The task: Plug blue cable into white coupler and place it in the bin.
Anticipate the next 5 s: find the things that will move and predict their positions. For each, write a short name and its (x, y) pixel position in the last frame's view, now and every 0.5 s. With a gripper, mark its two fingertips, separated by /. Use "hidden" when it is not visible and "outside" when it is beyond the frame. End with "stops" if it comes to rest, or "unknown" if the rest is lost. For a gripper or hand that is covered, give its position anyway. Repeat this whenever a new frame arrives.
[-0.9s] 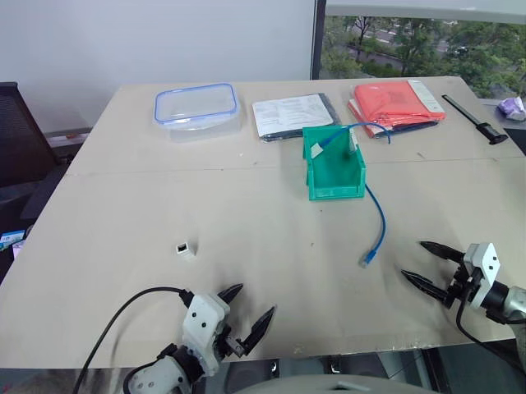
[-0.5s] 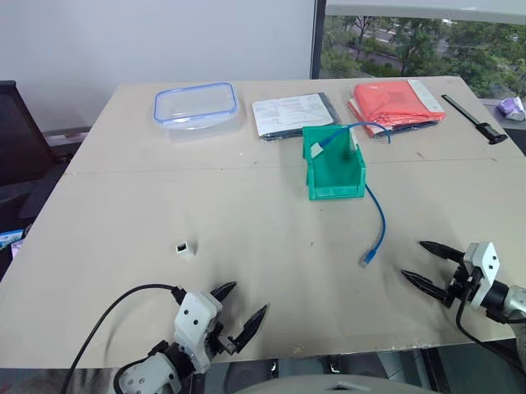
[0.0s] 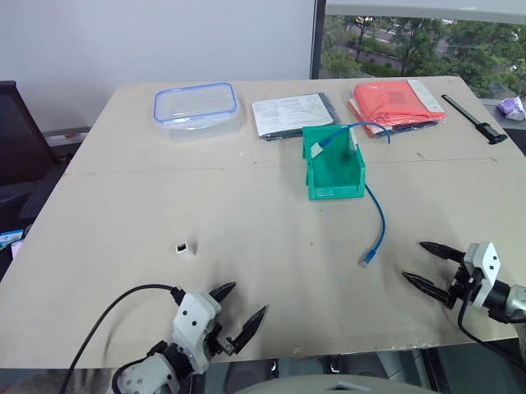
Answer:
blue network cable: (382, 227) (382, 227) (386, 225) (394, 232) (377, 233) (361, 234) (356, 235) (361, 231) (381, 225) (392, 216) (400, 211)
left gripper: (236, 282)/(268, 305) (251, 268)/(264, 314) (258, 260)/(264, 310) (265, 251)/(269, 301) (275, 238)/(281, 281) (286, 224)/(294, 261) (300, 230)/(304, 253) (315, 236)/(317, 245) (339, 236)/(339, 242) (353, 231)/(354, 235) (340, 228)/(345, 242)
right gripper: (419, 243)/(402, 272) (380, 229)/(385, 273) (369, 245)/(371, 263) (363, 250)/(362, 262) (361, 247)/(355, 269) (360, 243)/(349, 276) (373, 241)/(356, 277) (380, 244)/(360, 278) (363, 231)/(348, 251) (356, 216)/(350, 223) (362, 209)/(358, 213)

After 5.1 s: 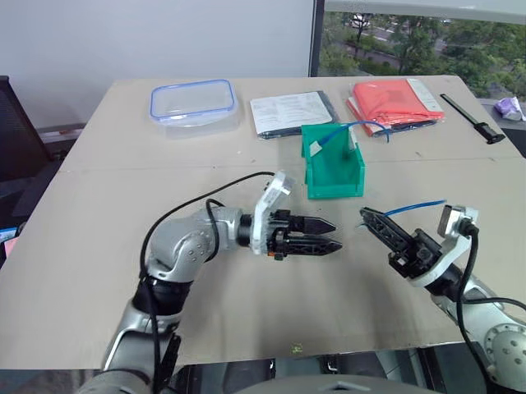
blue network cable: (401, 210) (402, 201) (397, 195) (397, 192) (396, 190) (385, 181) (372, 193) (364, 191) (357, 193) (362, 164) (367, 128)
white coupler: hidden hidden (185, 250) (237, 231) (289, 211) (330, 241) (329, 243) (329, 244) (325, 245) (327, 216) (330, 178)
left gripper: (336, 228)/(343, 245) (254, 235)/(277, 246) (160, 258)/(203, 253) (228, 232)/(251, 234) (295, 207)/(300, 214) (334, 237)/(337, 250) (333, 240)/(336, 254) (333, 240)/(336, 254) (329, 241)/(332, 255) (313, 220)/(323, 233) (293, 192)/(311, 207)
right gripper: (364, 208)/(360, 212) (362, 202)/(358, 206) (354, 199)/(350, 204) (352, 198)/(348, 203) (350, 197)/(346, 202) (328, 213)/(325, 221) (325, 228)/(323, 236) (320, 231)/(318, 238) (315, 232)/(313, 239) (320, 200)/(319, 206) (326, 161)/(325, 166)

